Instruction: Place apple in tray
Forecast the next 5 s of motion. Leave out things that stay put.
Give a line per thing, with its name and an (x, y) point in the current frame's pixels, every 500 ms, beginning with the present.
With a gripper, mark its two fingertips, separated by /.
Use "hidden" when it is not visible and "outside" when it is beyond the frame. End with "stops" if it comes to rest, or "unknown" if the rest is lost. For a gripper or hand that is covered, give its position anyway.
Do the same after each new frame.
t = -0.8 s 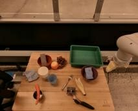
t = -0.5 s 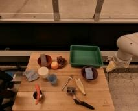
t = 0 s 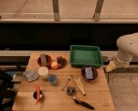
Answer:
robot's right gripper: (110, 71)/(127, 67) (110, 71)/(127, 67) (110, 71)/(127, 67) (110, 71)/(127, 66) (98, 70)/(111, 61) (80, 71)/(91, 58) (80, 71)/(90, 58) (76, 71)/(85, 59) (61, 67)/(69, 56) (57, 67)/(65, 56) (56, 68)/(64, 57)

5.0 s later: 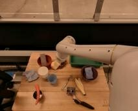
orange-red apple: (55, 65) (55, 66) (54, 67) (53, 68) (55, 67) (57, 63) (67, 57) (74, 54) (76, 54) (79, 55) (81, 56)
robot's right gripper: (56, 68)/(64, 57) (54, 69)/(61, 59) (51, 71)/(58, 61) (52, 71)/(57, 62) (54, 68)/(57, 64) (59, 62)/(59, 62) (67, 55)/(68, 55) (77, 54)/(78, 53) (76, 54)/(77, 53) (81, 55)/(82, 54) (82, 57)/(84, 56)

